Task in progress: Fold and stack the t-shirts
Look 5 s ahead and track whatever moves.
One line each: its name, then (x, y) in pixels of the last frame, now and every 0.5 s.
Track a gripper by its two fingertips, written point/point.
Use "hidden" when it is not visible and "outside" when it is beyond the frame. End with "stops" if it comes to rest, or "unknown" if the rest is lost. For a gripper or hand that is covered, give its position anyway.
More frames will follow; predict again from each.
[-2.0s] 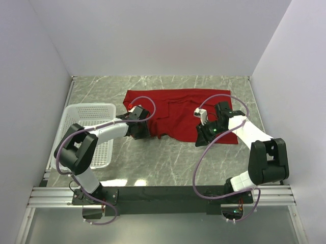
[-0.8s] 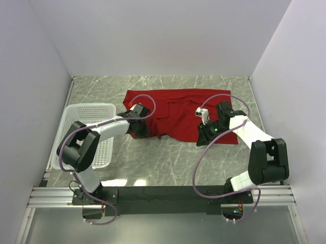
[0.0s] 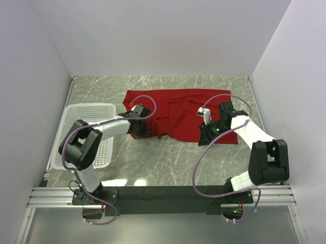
red t-shirt: (183, 115) (183, 115) (183, 115) (183, 115) (183, 117) (183, 119) (183, 121) (182, 122) (181, 122) (181, 121) (180, 117)
robot's left gripper: (146, 135)/(147, 135) (149, 132)/(149, 132) (147, 139)/(147, 139) (146, 137)/(146, 137) (146, 137)/(146, 137) (146, 142)/(146, 142) (146, 149)/(146, 149) (144, 155)/(144, 155) (142, 159)/(142, 159) (147, 146)/(147, 146) (145, 123)/(145, 123)
robot's right gripper: (199, 144)/(201, 142) (218, 139)/(222, 137) (233, 132)/(239, 134) (234, 139)/(239, 141) (235, 141)/(235, 141) (242, 141)/(242, 141) (246, 137)/(246, 137) (245, 137)/(245, 137) (245, 139)/(245, 139) (241, 133)/(241, 133) (237, 120)/(237, 120)

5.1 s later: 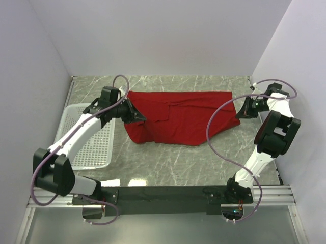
red t-shirt: (180, 116) (179, 113) (179, 111) stops
robot's left gripper: (145, 118)/(145, 118) (140, 104)/(140, 104) (143, 91)/(143, 91) (145, 88)/(145, 88) (142, 86)/(142, 86) (138, 87)/(138, 87) (138, 89)/(138, 89) (138, 89)/(138, 89) (138, 88)/(138, 88) (138, 90)/(138, 90) (133, 90)/(137, 87)
robot's right gripper: (236, 117)/(236, 117) (236, 106)/(236, 106) (235, 106)/(235, 106) (235, 106)/(235, 106) (237, 110)/(237, 110) (239, 109)/(239, 109) (239, 108)/(239, 108) (239, 108)/(239, 108) (240, 108)/(240, 108) (240, 109)/(240, 109) (236, 106)/(239, 107)

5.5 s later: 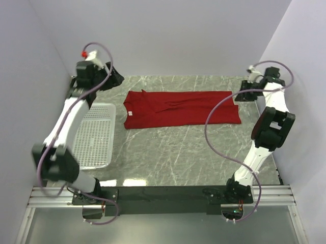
robot's left gripper: (112, 82)/(123, 78) (107, 118)/(120, 111) (105, 126)/(118, 119) (106, 130)/(118, 122) (107, 131)/(119, 122) (108, 131)/(119, 122) (109, 131)/(121, 123) (111, 132)/(122, 123) (111, 132)/(122, 123) (111, 132)/(122, 123) (121, 134)/(131, 127)
robot's right gripper: (234, 100)/(238, 100) (168, 108)/(170, 104) (157, 108)/(159, 104) (155, 112)/(157, 109) (157, 113)/(157, 112) (158, 110)/(158, 110) (159, 105)/(159, 105) (158, 106)/(158, 106) (161, 102)/(161, 102) (172, 92)/(181, 87) (182, 102)/(189, 96)

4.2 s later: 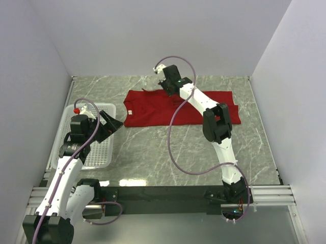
red t-shirt: (180, 108) (180, 108) (180, 108) (180, 108) (180, 108) (180, 108) (182, 112) (183, 119) (181, 129) (178, 133) (176, 134)
robot's left gripper: (111, 132)/(122, 123) (113, 131)/(124, 123) (129, 132)/(139, 125) (125, 127)/(137, 120) (123, 128)/(135, 121) (123, 128)/(135, 122) (123, 128)/(135, 122) (125, 130)/(136, 123) (130, 133)/(141, 126) stops
robot's right gripper: (169, 91)/(169, 91) (172, 93)/(181, 88) (197, 111)/(203, 105) (224, 128)/(227, 119) (226, 126)/(228, 118) (226, 124)/(227, 120) (226, 124)/(226, 124) (225, 149)/(225, 149) (206, 167)/(206, 167) (183, 168)/(183, 168) (186, 172)/(186, 172)

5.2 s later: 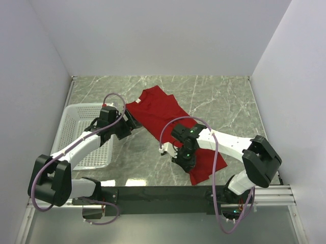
robot's left gripper: (131, 133)/(141, 125) (129, 132)/(139, 125) (127, 133)/(137, 125) (127, 133)/(137, 125) (128, 135)/(138, 127) (129, 132)/(139, 125) (132, 121)/(140, 115) (136, 111)/(143, 106) (136, 108)/(144, 104) (137, 113)/(145, 109) (135, 116)/(143, 111)
robot's right gripper: (186, 172)/(186, 172) (187, 172)/(187, 167) (185, 161)/(186, 154) (187, 145)/(189, 139) (191, 136)/(194, 130) (193, 130)/(196, 125) (195, 124)/(199, 120) (194, 111)/(199, 108) (181, 102)/(187, 102) (174, 102)/(180, 104) (172, 104)/(178, 105)

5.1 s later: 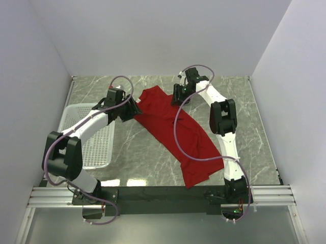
red t-shirt: (176, 135) (176, 135) (183, 130) (189, 127) stops
robot's left gripper: (134, 117)/(142, 112) (130, 121)/(138, 117) (129, 124)/(137, 119) (130, 125)/(138, 120) (135, 126)/(143, 121) (143, 127)/(150, 122) (152, 125)/(159, 121) (158, 114)/(164, 111) (158, 108)/(161, 106) (158, 107)/(158, 107) (157, 107)/(161, 105)
robot's right gripper: (171, 105)/(176, 106) (174, 106)/(174, 106) (184, 100)/(184, 100) (195, 99)/(195, 99) (197, 92)/(203, 95) (206, 96)/(213, 96) (208, 112)/(215, 110) stops

